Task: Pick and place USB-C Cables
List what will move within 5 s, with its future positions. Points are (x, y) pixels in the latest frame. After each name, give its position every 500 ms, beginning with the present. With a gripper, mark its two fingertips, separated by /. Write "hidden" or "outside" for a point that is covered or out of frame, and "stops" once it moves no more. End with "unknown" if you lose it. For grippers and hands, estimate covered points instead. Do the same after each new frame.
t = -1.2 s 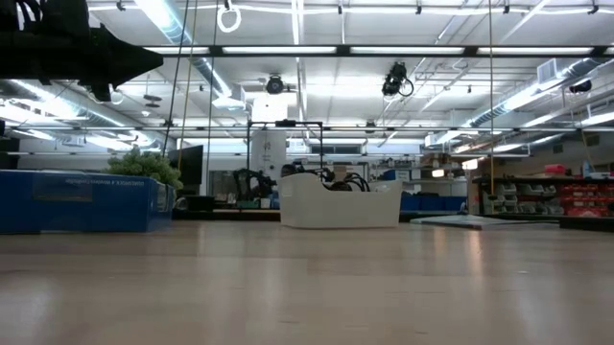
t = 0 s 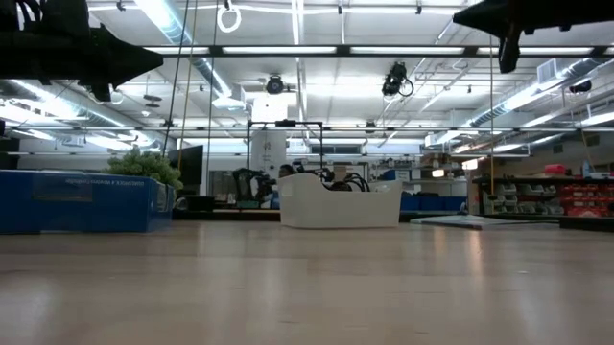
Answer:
robot's left gripper: (158, 61)/(159, 58) (158, 61)/(159, 58) (158, 61)/(159, 58) (158, 61)/(159, 58) (158, 61)/(159, 58) (158, 61)/(159, 58) (158, 61)/(159, 58) (159, 59)/(158, 57) (148, 47)/(145, 44) (149, 58)/(146, 55) (149, 58)/(146, 55)
robot's right gripper: (451, 20)/(451, 20) (454, 64)/(454, 64) (452, 96)/(452, 96) (453, 103)/(453, 103) (456, 119)/(456, 120) (467, 139)/(466, 141) stops

